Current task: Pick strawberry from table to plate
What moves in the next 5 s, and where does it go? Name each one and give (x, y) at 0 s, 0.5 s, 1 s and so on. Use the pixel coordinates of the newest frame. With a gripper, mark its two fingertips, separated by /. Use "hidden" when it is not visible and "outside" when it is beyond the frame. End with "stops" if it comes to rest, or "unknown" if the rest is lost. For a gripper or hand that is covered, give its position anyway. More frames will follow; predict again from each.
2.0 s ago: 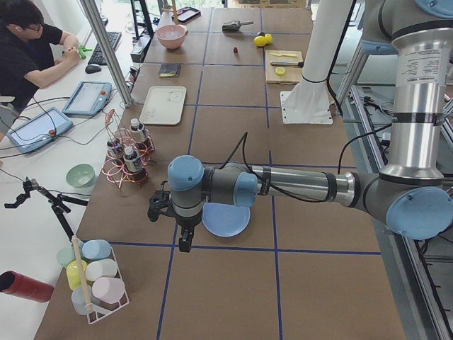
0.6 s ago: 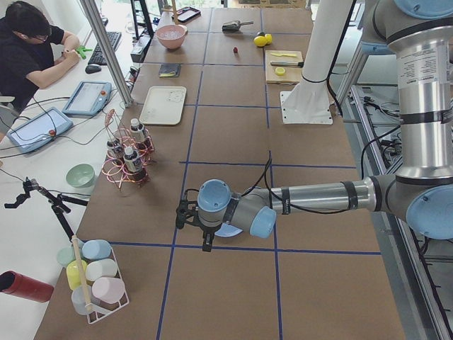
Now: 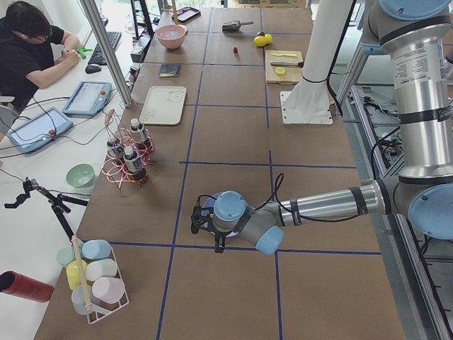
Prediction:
blue plate: (226, 214) (226, 214) (226, 214) (226, 214) (226, 214) (226, 209) (223, 198) (207, 168) (203, 138) (214, 108) (221, 101)
robot's left gripper: (218, 246)/(220, 222) (220, 245)/(222, 223) (223, 244)/(226, 223) (225, 244)/(227, 225) (225, 242)/(227, 230) (226, 236)/(226, 235) (222, 217)/(222, 216) (204, 178)/(204, 177) (203, 137)/(203, 136) (222, 115)/(222, 114) (235, 113)/(234, 112)
robot's right gripper: (222, 4)/outside (222, 5)/outside (222, 5)/(222, 0) (222, 5)/(222, 0) (222, 5)/(222, 0) (222, 5)/(222, 0) (222, 5)/(222, 0) (220, 4)/outside (217, 4)/outside (215, 8)/(216, 4) (216, 15)/(218, 10)

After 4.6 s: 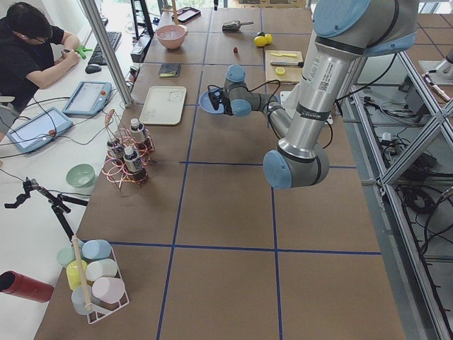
blue plate: (217, 101) (222, 101) (227, 101) stops
red strawberry: (235, 50) (235, 50) (235, 50) (235, 50) (235, 50) (235, 50) (235, 50) (232, 52) (227, 55) (221, 58) (221, 67)
robot's left gripper: (225, 114)/(225, 113) (236, 112)/(236, 112) (238, 114)/(233, 105) (226, 110)/(221, 96) (213, 109)/(208, 93) (212, 109)/(208, 94) (212, 109)/(207, 94) (212, 109)/(208, 94) (210, 109)/(206, 94) (202, 121)/(200, 105) (190, 145)/(193, 129)
robot's right gripper: (215, 10)/(216, 5) (217, 16)/(218, 11) (220, 24)/(221, 19) (226, 35)/(227, 30) (231, 46)/(231, 41) (234, 51)/(233, 45) (235, 52)/(235, 47) (234, 51)/(234, 49) (229, 47)/(229, 45) (217, 52)/(217, 49) (220, 73)/(221, 70)

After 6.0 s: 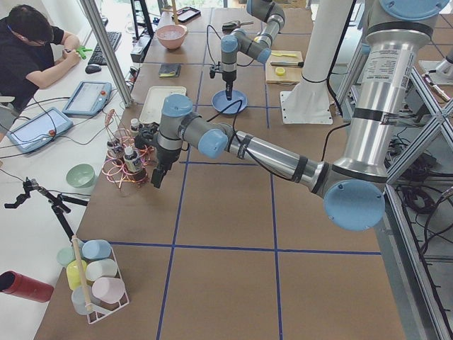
robot's left gripper: (155, 189)/(166, 172) (154, 190)/(166, 174) (154, 191)/(166, 174) (154, 192)/(166, 175) (162, 202)/(173, 183) (166, 229)/(179, 208) (172, 249)/(186, 227) (178, 254)/(191, 232) (188, 258)/(199, 234) (192, 260)/(201, 235) (193, 262)/(201, 236)
robot's right gripper: (228, 101)/(228, 97) (226, 103)/(227, 99) (225, 106)/(226, 99) (222, 91)/(224, 82) (222, 59)/(221, 50) (218, 30)/(216, 22) (224, 8)/(221, 2) (229, 4)/outside (225, 8)/(222, 4) stops

